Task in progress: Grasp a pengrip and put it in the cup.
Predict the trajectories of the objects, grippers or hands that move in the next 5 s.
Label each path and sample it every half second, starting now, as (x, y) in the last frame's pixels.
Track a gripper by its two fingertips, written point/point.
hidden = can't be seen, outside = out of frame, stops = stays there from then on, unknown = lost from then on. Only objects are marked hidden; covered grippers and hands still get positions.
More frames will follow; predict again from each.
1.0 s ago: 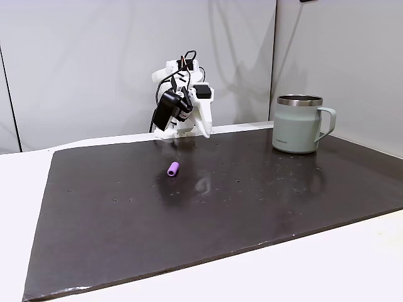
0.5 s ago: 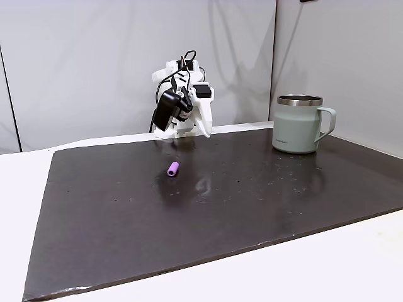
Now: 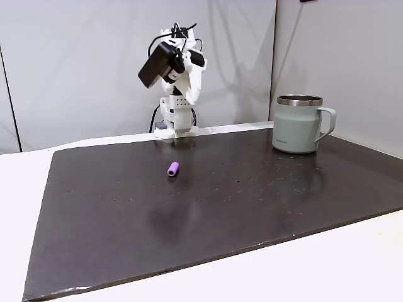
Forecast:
purple pen grip: (173, 169) (173, 169) (173, 169) (173, 169) (169, 168) (165, 168) (161, 167) (212, 125) (264, 83) (288, 76) (298, 77)
white robot gripper: (191, 104)/(194, 103) (178, 103)/(186, 102) (169, 119)/(185, 118) (161, 145)/(184, 147) (160, 153)/(178, 154) (158, 161)/(172, 161) (157, 169)/(166, 168) (209, 127)/(217, 126) (261, 85)/(268, 83) (285, 79)/(292, 75) (295, 81)/(304, 74)

